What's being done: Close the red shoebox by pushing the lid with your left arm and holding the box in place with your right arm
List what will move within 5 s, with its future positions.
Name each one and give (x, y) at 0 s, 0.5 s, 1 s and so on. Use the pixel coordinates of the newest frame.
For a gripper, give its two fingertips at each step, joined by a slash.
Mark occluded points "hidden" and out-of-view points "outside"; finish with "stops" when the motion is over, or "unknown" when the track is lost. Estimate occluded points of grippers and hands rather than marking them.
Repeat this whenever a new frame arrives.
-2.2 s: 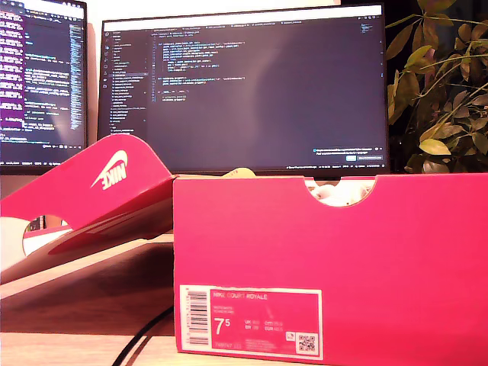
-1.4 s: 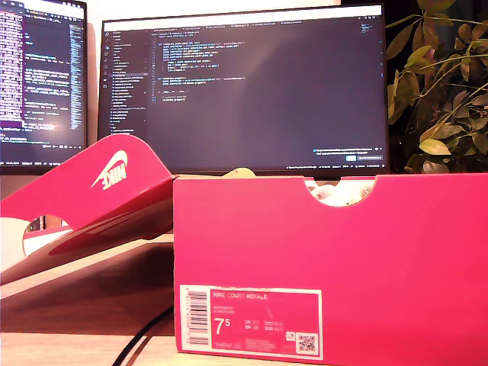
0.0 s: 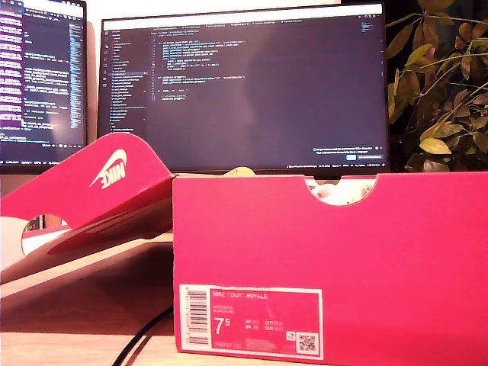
red shoebox: (335, 268) (335, 268) (335, 268) (335, 268) (333, 267) (335, 264) (346, 261) (352, 265) (334, 269) (285, 268) (270, 268)
red shoebox lid: (78, 209) (78, 209) (78, 209) (78, 209) (76, 208) (77, 199) (91, 168) (109, 118) (128, 89) (174, 72) (261, 147)
left gripper: outside outside (19, 178)/(8, 181) (22, 208)/(9, 210) (18, 230)/(6, 229) (15, 235)/(3, 233) (21, 190)/(9, 188) (37, 107)/(23, 107) (57, 52)/(46, 50) outside outside
right gripper: outside outside outside outside (431, 253)/(440, 248) (425, 252)/(434, 247) (428, 253)/(437, 248) (432, 254)/(441, 249) (421, 254)/(430, 249) (408, 253)/(417, 249) (442, 239)/(449, 235)

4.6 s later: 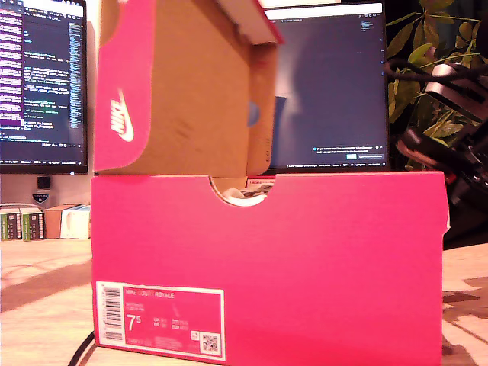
red shoebox lid: (185, 69) (281, 169) (279, 195) (278, 210) stops
right gripper: (404, 253)/(413, 249) (451, 233)/(458, 230) (434, 174)/(441, 174) (409, 153)/(417, 154) (406, 130)/(414, 131) outside outside outside outside outside outside

